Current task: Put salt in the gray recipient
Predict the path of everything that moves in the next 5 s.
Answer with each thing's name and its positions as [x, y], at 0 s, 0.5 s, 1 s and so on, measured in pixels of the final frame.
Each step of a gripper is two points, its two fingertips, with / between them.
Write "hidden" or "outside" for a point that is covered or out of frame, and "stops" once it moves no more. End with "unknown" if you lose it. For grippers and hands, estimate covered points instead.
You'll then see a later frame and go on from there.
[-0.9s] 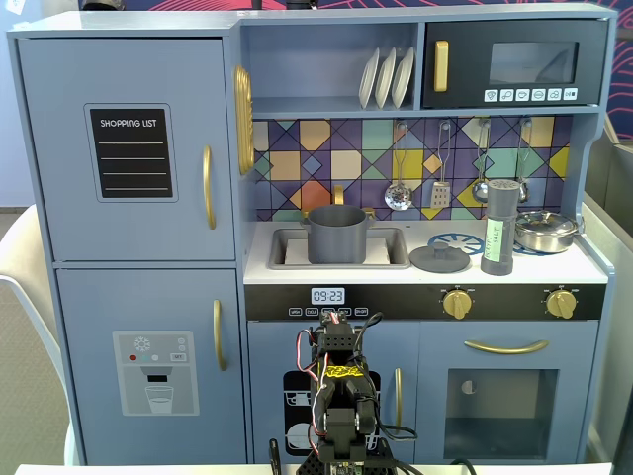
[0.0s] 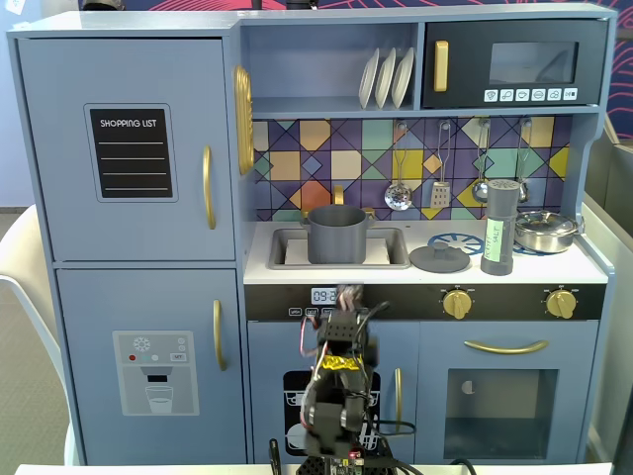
gray salt shaker: [500, 228] [500, 228] [500, 228] [500, 228] [499, 224] [478, 198] [383, 158] [322, 155] [318, 169] [312, 165] [319, 171]
black robot gripper: [360, 309]/[364, 309] [422, 271]/[436, 271] [474, 238]/[498, 239] [486, 227]/[518, 229] [490, 214]/[525, 215] [470, 187]/[497, 197] [382, 140]/[388, 172] [334, 140]/[317, 170] [332, 158]/[311, 184] [326, 152]/[305, 179] [332, 158]/[311, 185]

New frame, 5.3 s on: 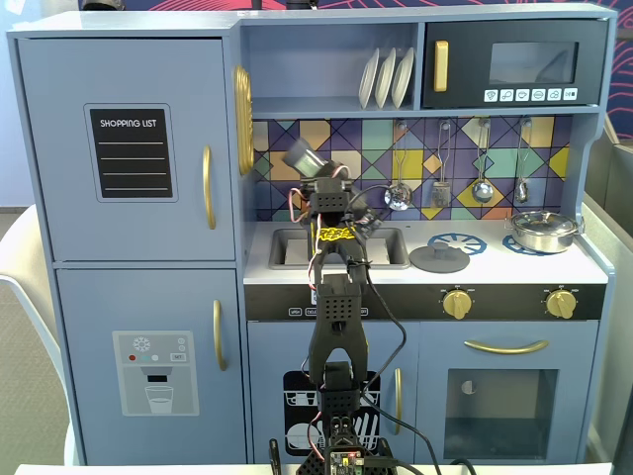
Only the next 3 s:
gray salt shaker: [323, 174] [378, 150] [422, 176] [466, 201] [502, 222] [503, 225] [504, 228]
black robot gripper: [336, 161]/[315, 188] [381, 137]/[389, 168] [420, 163]/[437, 184] [459, 190]/[485, 200] [483, 214]/[514, 216] [445, 225]/[469, 231] [407, 236]/[424, 247]

